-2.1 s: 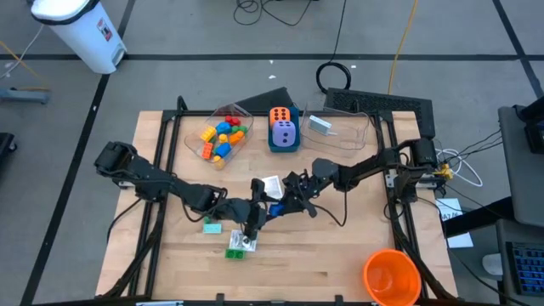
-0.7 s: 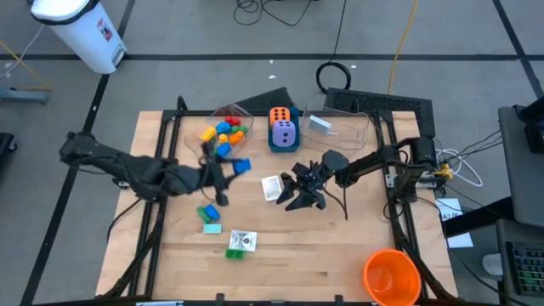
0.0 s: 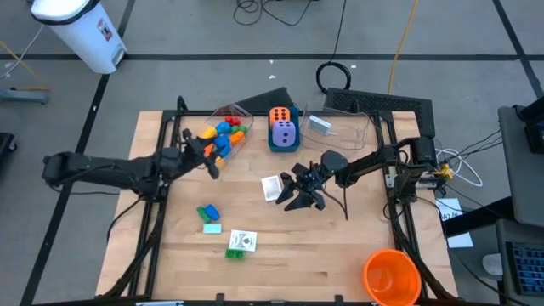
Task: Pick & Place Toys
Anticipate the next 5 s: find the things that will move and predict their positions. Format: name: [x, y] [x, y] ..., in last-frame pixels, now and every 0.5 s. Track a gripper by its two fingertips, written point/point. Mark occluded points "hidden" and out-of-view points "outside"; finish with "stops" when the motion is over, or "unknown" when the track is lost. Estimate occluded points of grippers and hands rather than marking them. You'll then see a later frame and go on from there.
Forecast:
blue toy block: [221, 142] [218, 127] [226, 123] [231, 123] [235, 124] stops
robot's left gripper: [222, 137]/[227, 144] [219, 124]/[224, 129] [226, 120]/[231, 125] [232, 121]/[237, 125] [235, 122]/[240, 127] [233, 121]/[240, 127] [230, 109]/[240, 117] [223, 117]/[231, 129] [230, 163]/[233, 177] [213, 189]/[218, 202] [199, 208]/[204, 216]
robot's right gripper: [285, 209]/[277, 203] [278, 209]/[272, 202] [278, 209]/[273, 202] [278, 209]/[273, 202] [279, 209]/[273, 202] [279, 209]/[273, 202] [279, 209]/[273, 202] [278, 209]/[273, 203] [278, 210]/[273, 203] [284, 227]/[278, 218] [284, 222]/[280, 212]

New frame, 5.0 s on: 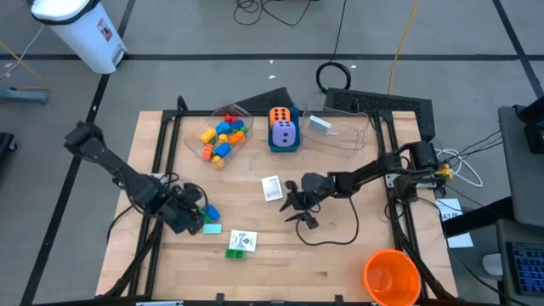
green toy block: [204, 214] hidden hidden hidden hidden hidden hidden hidden hidden hidden [261, 182]
rounded blue toy block: [212, 212] [212, 212] [212, 212] hidden hidden hidden [232, 222] stops
robot's left gripper: [199, 208]/[204, 216] [184, 207]/[188, 216] [185, 208]/[187, 218] [196, 204]/[194, 214] [204, 208]/[202, 216] [204, 208]/[200, 220] [203, 208]/[199, 221] [202, 210]/[201, 218] [217, 204]/[217, 209] [241, 186]/[242, 192] [258, 177]/[259, 182]
robot's right gripper: [284, 222]/[280, 212] [283, 218]/[279, 209] [283, 218]/[279, 210] [284, 218]/[280, 210] [285, 219]/[280, 210] [285, 219]/[280, 210] [285, 219]/[280, 210] [285, 219]/[280, 210] [281, 218]/[277, 209] [272, 208]/[270, 200] [269, 186]/[268, 178]

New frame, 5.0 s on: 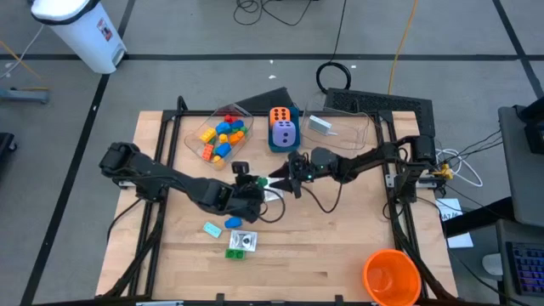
green toy block: [261, 182] [265, 180] [269, 178] [270, 178] [268, 178] [264, 179] [266, 185] [264, 187] [264, 188] [261, 188] [244, 159]
robot's left gripper: [258, 177]/[259, 182] [265, 174]/[265, 178] [268, 172]/[268, 177] [268, 173]/[268, 178] [271, 176]/[271, 187] [265, 182]/[265, 195] [261, 180]/[261, 191] [262, 180]/[262, 191] [263, 185]/[263, 192] [260, 185]/[259, 192] [242, 160]/[243, 167]

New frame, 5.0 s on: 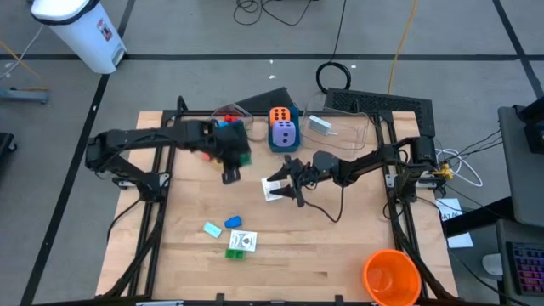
green toy block: [244, 159] [225, 134] [215, 136] [214, 140] stops
robot's left gripper: [242, 160]/[243, 167] [222, 125]/[226, 131] [209, 130]/[213, 134] [211, 138]/[215, 142] [210, 137]/[217, 144] [211, 131]/[219, 140] [237, 141]/[241, 151] [266, 163]/[266, 178] [261, 158]/[265, 173] [261, 142]/[266, 159] [262, 139]/[267, 156]
robot's right gripper: [270, 192]/[267, 181] [270, 197]/[268, 186] [271, 202]/[269, 191] [270, 200]/[268, 189] [270, 200]/[268, 189] [270, 200]/[268, 189] [270, 200]/[268, 189] [270, 201]/[269, 190] [274, 206]/[271, 195] [275, 207]/[272, 195] [277, 200]/[275, 189]

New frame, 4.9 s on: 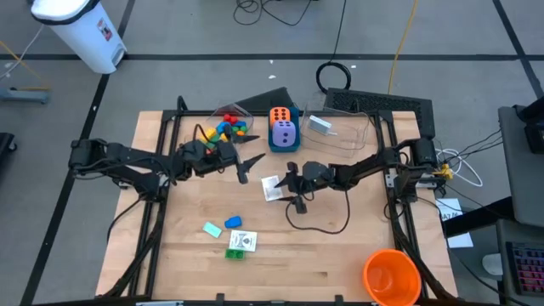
white playing card box: [272, 188] [270, 189] [268, 193] [270, 196] [272, 197] [271, 204] [269, 216] [267, 227] stops
robot's left gripper: [260, 137]/[266, 154] [262, 157]/[266, 171] [264, 160]/[267, 174] [263, 160]/[267, 175] [259, 163]/[263, 176] [259, 165]/[264, 176] [271, 171]/[274, 182] [262, 183]/[264, 195] [262, 191]/[263, 204] [262, 198]/[262, 211] [264, 210]/[263, 226]
robot's right gripper: [276, 200]/[274, 189] [276, 211]/[274, 200] [284, 217]/[282, 207] [293, 220]/[292, 210] [295, 221]/[293, 210] [296, 222]/[294, 212] [298, 224]/[296, 214] [294, 223]/[292, 213] [286, 220]/[284, 210] [284, 216]/[282, 205] [284, 207]/[283, 196]

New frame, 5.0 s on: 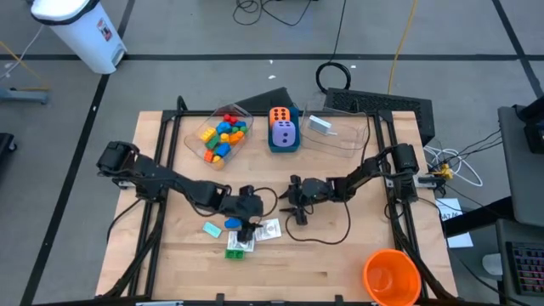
white playing card box: [268, 229] [268, 229] [268, 229] [268, 229] [268, 229] [268, 229] [268, 229] [268, 229] [269, 229] [269, 225] [274, 210]
robot's left gripper: [264, 210]/[263, 226] [265, 210]/[267, 226] [270, 215]/[272, 231] [269, 219]/[271, 235] [269, 218]/[272, 233] [266, 222]/[269, 240] [266, 220]/[268, 241] [265, 219]/[268, 241] [265, 219]/[269, 241] [267, 219]/[269, 235] [271, 206]/[272, 223]
robot's right gripper: [284, 207]/[283, 196] [293, 205]/[293, 194] [305, 202]/[307, 189] [310, 200]/[313, 188] [309, 201]/[312, 190] [309, 201]/[312, 190] [309, 201]/[312, 190] [309, 201]/[312, 190] [309, 201]/[312, 190] [309, 201]/[312, 190] [307, 221]/[305, 207]

